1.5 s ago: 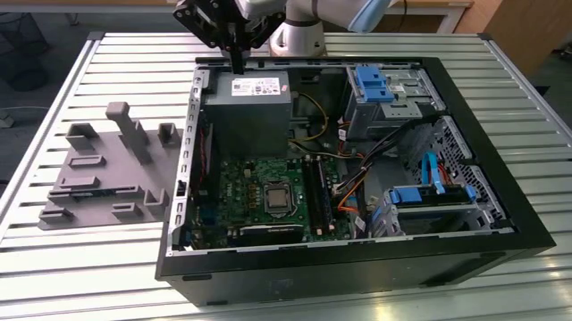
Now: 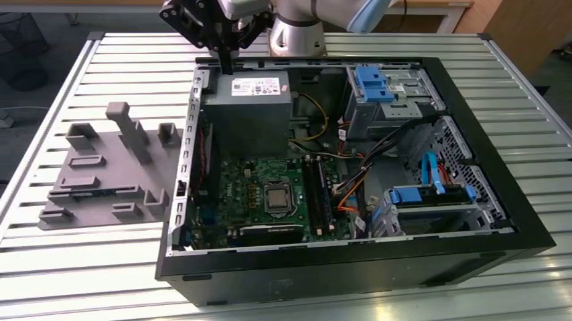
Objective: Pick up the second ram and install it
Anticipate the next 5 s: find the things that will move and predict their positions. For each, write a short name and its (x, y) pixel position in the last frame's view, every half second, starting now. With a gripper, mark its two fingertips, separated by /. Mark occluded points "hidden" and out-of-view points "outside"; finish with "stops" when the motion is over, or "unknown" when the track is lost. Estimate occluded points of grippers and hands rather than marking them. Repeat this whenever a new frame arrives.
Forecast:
gripper: (229, 74)/(229, 74) (227, 74)/(227, 74) (227, 74)/(226, 74) (226, 74)/(226, 74) (225, 74)/(225, 74) (224, 75)/(223, 74) (222, 75)/(222, 75) (221, 75)/(221, 75) stops

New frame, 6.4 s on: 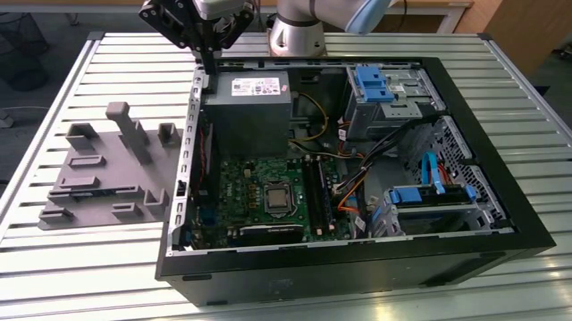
gripper: (214, 75)/(213, 75) (212, 75)/(212, 75) (212, 75)/(211, 75) (211, 75)/(211, 75) (208, 75)/(208, 75) (206, 75)/(206, 75) (205, 75)/(205, 75) stops

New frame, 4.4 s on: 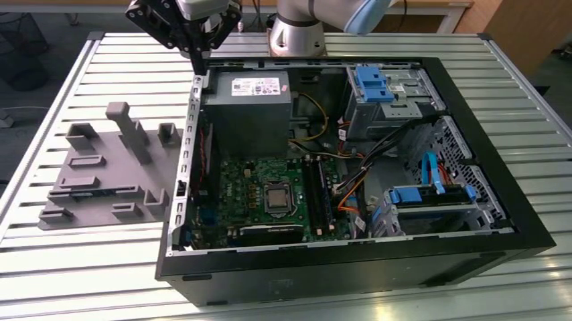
gripper: (203, 75)/(203, 75) (202, 75)/(201, 75) (200, 75)/(200, 75) (198, 75)/(198, 75) (196, 75)/(196, 75) (194, 75)/(194, 75) (192, 75)/(192, 75) (190, 75)/(189, 75) (187, 76)/(187, 76) (185, 76)/(184, 76) (182, 76)/(182, 76)

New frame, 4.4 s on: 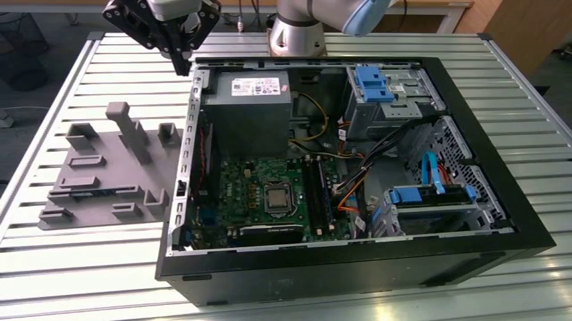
gripper: (185, 76)/(185, 76) (183, 76)/(182, 76) (180, 76)/(179, 76) (178, 76)/(177, 76) (177, 76)/(177, 76) (176, 76)/(175, 76) (173, 76)/(173, 76) stops

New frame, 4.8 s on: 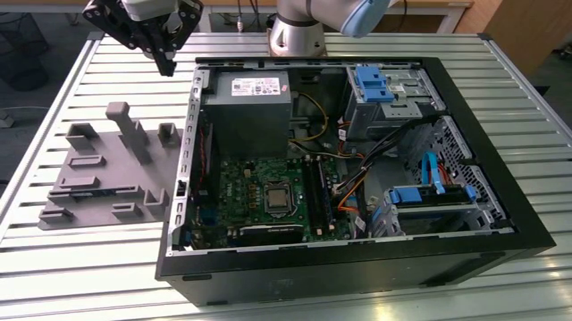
gripper: (170, 76)/(170, 76) (169, 76)/(169, 76) (168, 76)/(168, 76) (166, 76)/(166, 76) (165, 76)/(164, 76) (164, 76)/(164, 76) (163, 77)/(163, 77) (156, 78)/(156, 78) stops

